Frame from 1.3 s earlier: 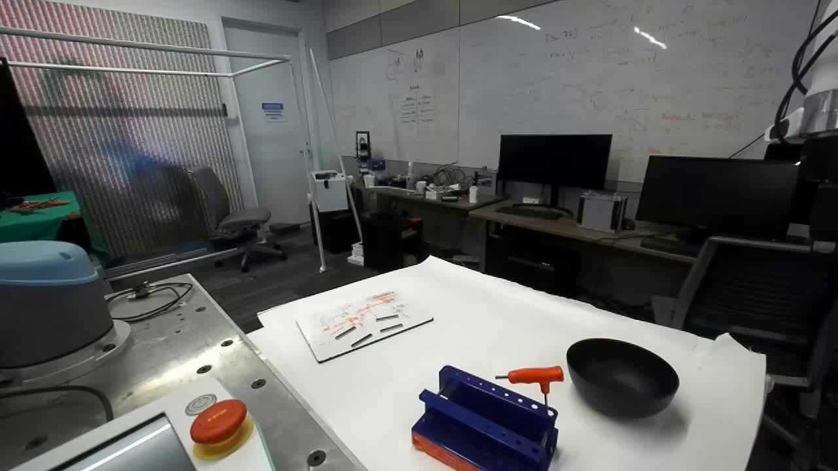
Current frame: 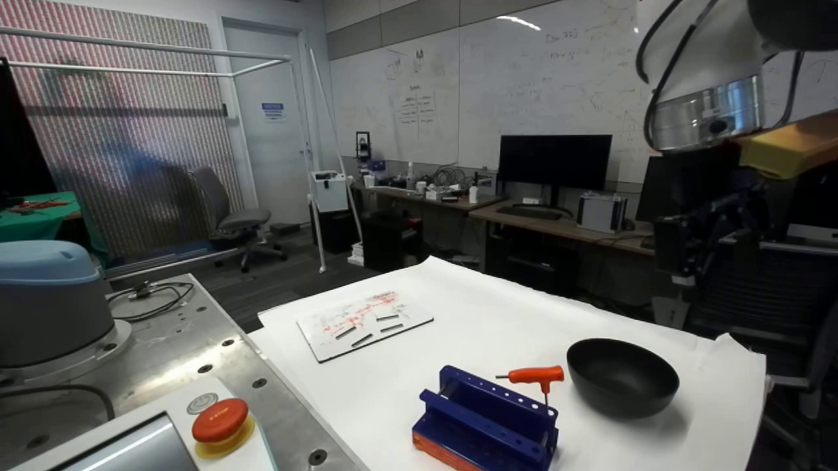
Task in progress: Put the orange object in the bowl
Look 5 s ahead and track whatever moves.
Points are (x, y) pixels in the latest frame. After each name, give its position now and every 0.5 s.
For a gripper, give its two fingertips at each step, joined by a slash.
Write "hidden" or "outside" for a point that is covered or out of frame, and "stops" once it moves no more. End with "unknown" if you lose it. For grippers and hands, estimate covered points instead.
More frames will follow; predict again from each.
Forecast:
orange T-handle hex key: (537, 381) (537, 381) (537, 381) (537, 381) (541, 367) (550, 333) (559, 300) (579, 287) (600, 296) (621, 312) (642, 328)
gripper: (745, 273)/(695, 302) (651, 306)/(627, 351) (567, 342)/(565, 392) (547, 357)/(555, 402) (547, 373)/(551, 400) (543, 372)/(545, 382) (552, 317)/(554, 326) (581, 271)/(580, 280) (609, 309)/(606, 319) (654, 322)/(651, 334) (655, 323)/(650, 337)

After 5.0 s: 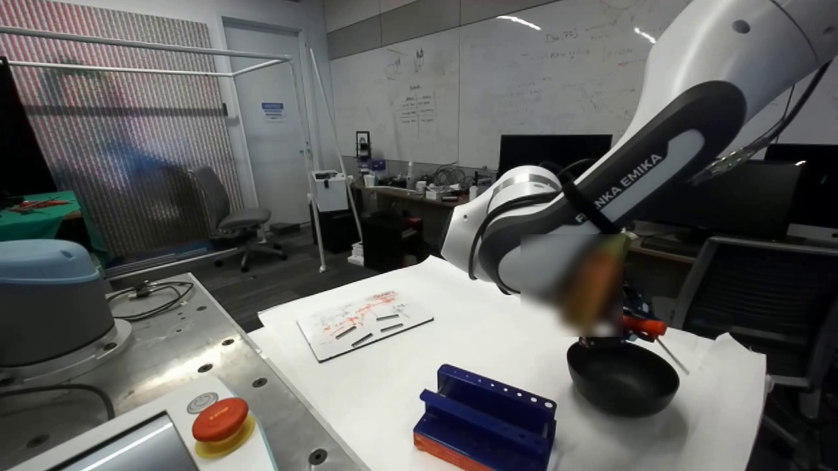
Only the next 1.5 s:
orange T-handle hex key: (642, 328) (653, 372) (636, 388) (627, 389)
gripper: (655, 323)/(650, 337) (648, 306)/(629, 349) (635, 292)/(613, 341) (626, 254)/(597, 295)

